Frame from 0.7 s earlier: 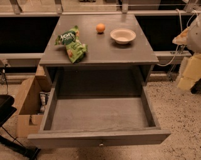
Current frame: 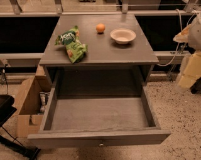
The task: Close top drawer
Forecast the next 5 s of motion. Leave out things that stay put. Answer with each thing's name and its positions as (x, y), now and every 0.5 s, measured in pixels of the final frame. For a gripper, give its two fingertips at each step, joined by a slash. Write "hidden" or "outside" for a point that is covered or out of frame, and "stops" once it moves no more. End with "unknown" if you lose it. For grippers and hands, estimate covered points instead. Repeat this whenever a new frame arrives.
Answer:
grey wooden top drawer: (99, 108) (99, 108) (99, 108) (99, 108) (99, 108) (99, 108) (99, 108) (99, 107) (99, 104) (99, 100) (99, 95)
gripper with yellow fingers: (174, 39)/(179, 89) (168, 69)/(170, 100) (161, 100)/(161, 112) (149, 133)/(149, 139) outside outside outside (113, 157)/(114, 159) (109, 152)/(109, 155) (107, 146)/(108, 149) (106, 139)/(106, 142)

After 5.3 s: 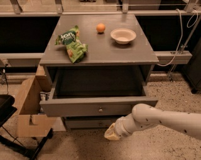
grey wooden top drawer: (99, 92) (99, 89) (99, 85) (99, 83) stops
gripper with yellow fingers: (105, 135)/(105, 137) (102, 125)/(102, 128) (99, 116)/(100, 118) (98, 110)/(99, 113) (102, 106)/(103, 109) (108, 101)/(109, 104) (118, 96)/(119, 99) (116, 95)/(117, 98) (116, 95)/(117, 98) (117, 92)/(116, 101) (119, 89)/(114, 105)

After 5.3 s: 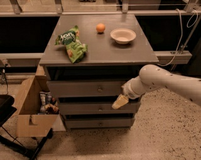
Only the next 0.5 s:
gripper with yellow fingers: (120, 88)/(113, 107) (121, 101)/(120, 109)

